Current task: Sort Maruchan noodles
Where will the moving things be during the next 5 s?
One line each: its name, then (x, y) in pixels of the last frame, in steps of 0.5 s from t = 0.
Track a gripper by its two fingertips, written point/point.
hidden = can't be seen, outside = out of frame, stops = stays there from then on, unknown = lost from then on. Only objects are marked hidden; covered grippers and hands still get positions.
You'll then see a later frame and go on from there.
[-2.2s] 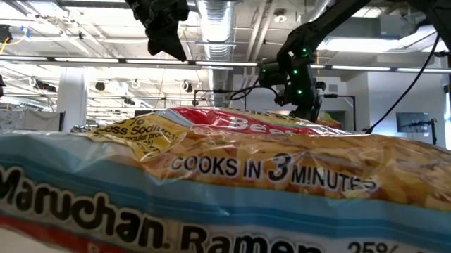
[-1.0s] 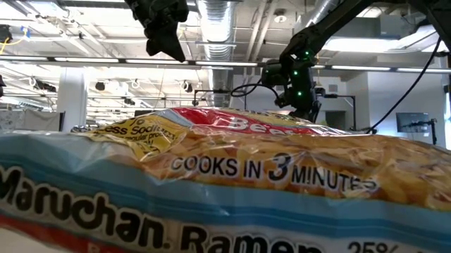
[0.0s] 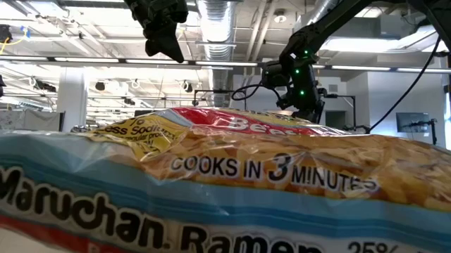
robot's left gripper: (182, 61)/(182, 61) (182, 61)/(182, 61) (168, 68)/(168, 68) (161, 72)/(162, 69) (166, 58)/(164, 51) (170, 37)/(166, 26) (201, 31)/(196, 12) (217, 25)/outside outside (228, 21)/outside (225, 82)/(210, 47)
robot's right gripper: (313, 134)/(316, 127) (315, 134)/(318, 127) (311, 133)/(314, 126) (313, 132)/(314, 124) (328, 123)/(329, 115) (327, 91)/(332, 85) (329, 74)/(334, 69) stops

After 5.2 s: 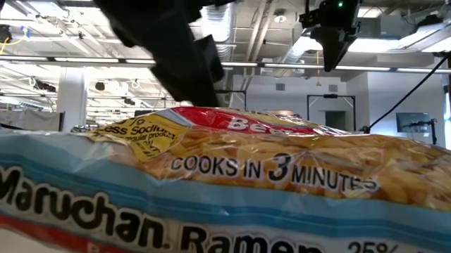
blue and yellow beef ramen packet: (222, 193) (226, 185) (229, 172) (229, 151) (188, 136) (155, 99) (149, 101) (149, 104) (148, 105) (144, 109) (142, 110)
robot's left gripper: (214, 106)/(196, 74) (207, 137)/(186, 110) (195, 191)/(180, 178) (187, 162)/(187, 162) (169, 45)/(169, 45) (151, 20)/(151, 20) (152, 44)/(152, 44) (152, 44)/(152, 44) (152, 44)/(152, 44) (143, 52)/(143, 52) (144, 53)/(144, 53)
robot's right gripper: (326, 72)/(332, 68) (326, 72)/(331, 69) (326, 72)/(331, 69) (326, 72)/(331, 69) (324, 72)/(329, 68) (326, 74)/(330, 72) (327, 73)/(331, 74) (327, 73)/(331, 74) (328, 73)/(331, 74) (333, 51)/(330, 64) (336, 47)/(330, 60)

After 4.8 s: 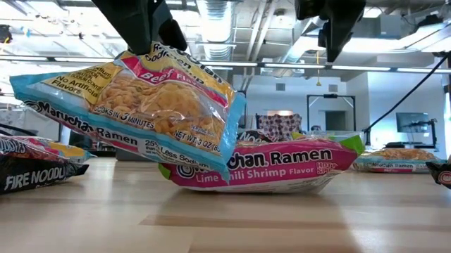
blue and yellow beef ramen packet: (142, 110) (143, 110) (144, 110) (149, 111) (159, 111) (183, 98) (216, 82) (250, 67) (283, 51) (276, 55) (278, 62)
robot's left gripper: (144, 53)/(144, 53) (148, 55)/(148, 55) (148, 55)/(148, 55) (148, 55)/(148, 55) (161, 56)/(161, 56) (181, 50)/(181, 50) (221, 37)/(221, 37) (252, 25)/(252, 25) (267, 19)/(267, 19) (269, 24)/(269, 24) (273, 21)/(273, 14)
robot's right gripper: (334, 49)/(330, 62) (344, 40)/(333, 57) (333, 2)/(315, 28) outside/(304, 8) outside/(287, 18) (291, 0)/(273, 27) (292, 1)/(274, 28) (288, 6)/(271, 33) (292, 20)/(278, 46) (291, 38)/(290, 41) (289, 41)/(289, 42)

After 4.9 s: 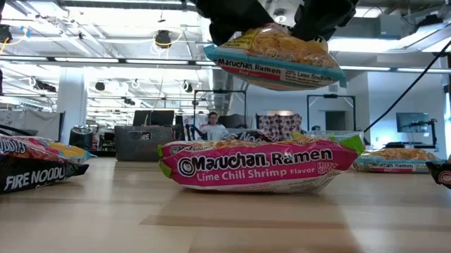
blue and yellow beef ramen packet: (276, 59) (283, 74) (263, 79) (254, 73) (251, 55) (249, 45) (240, 86) (237, 118) (238, 122) (240, 127) (240, 122)
robot's left gripper: (271, 25)/(271, 22) outside (193, 5)/outside (171, 36)/(169, 32) (175, 40)/(175, 35) (175, 40)/(174, 36) (172, 42)/(172, 37) (170, 43)/(169, 39) stops
robot's right gripper: (289, 41)/(289, 42) (290, 53)/(289, 53) (258, 57)/(257, 58) (251, 61)/(251, 61) (255, 45)/(256, 45) (253, 37)/(253, 37) (242, 78)/(242, 78) (238, 107)/(238, 107) (237, 112)/(237, 112) (239, 121)/(239, 121) (239, 112)/(239, 111)

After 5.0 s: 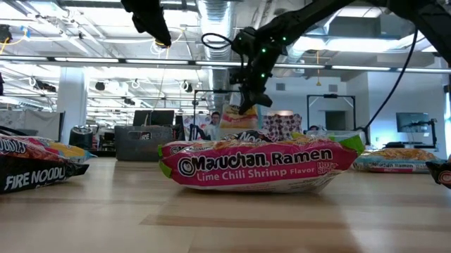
blue and yellow beef ramen packet: (240, 122) (241, 124) (241, 124) (244, 137) stops
robot's left gripper: (170, 44)/(169, 40) (170, 44)/(169, 40) (170, 44)/(169, 40) (167, 45)/(166, 42) (158, 50)/(157, 46) (134, 50)/(131, 47) (124, 53)/(121, 49) (124, 50)/(121, 45) stops
robot's right gripper: (239, 112)/(239, 111) (242, 114)/(242, 114) (241, 115)/(240, 114) (241, 114)/(239, 110) (248, 94)/(246, 90) (266, 66)/(265, 64) (278, 45)/(277, 46) (291, 3)/(290, 17) outside/(266, 1) (262, 59)/(248, 69) (264, 83)/(247, 97)

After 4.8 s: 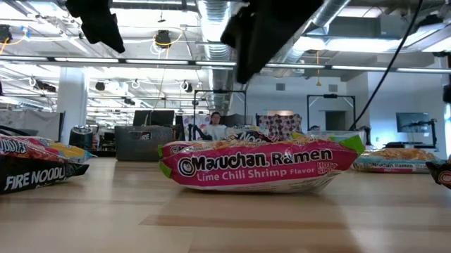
pink lime chili shrimp ramen packet: (260, 164) (260, 164) (258, 164) (255, 163) (255, 156) (266, 125) (277, 94) (287, 72) (297, 82) (313, 92) (323, 114)
robot's right gripper: (261, 71)/(245, 84) (262, 85)/(241, 102) (251, 95)/(236, 109) (259, 160)/(244, 162) (254, 169)/(253, 170) (266, 71)/(266, 71) (273, 35)/(273, 35) (282, 65)/(282, 65) (291, 75)/(291, 75) (306, 83)/(306, 83) (316, 111)/(316, 111)

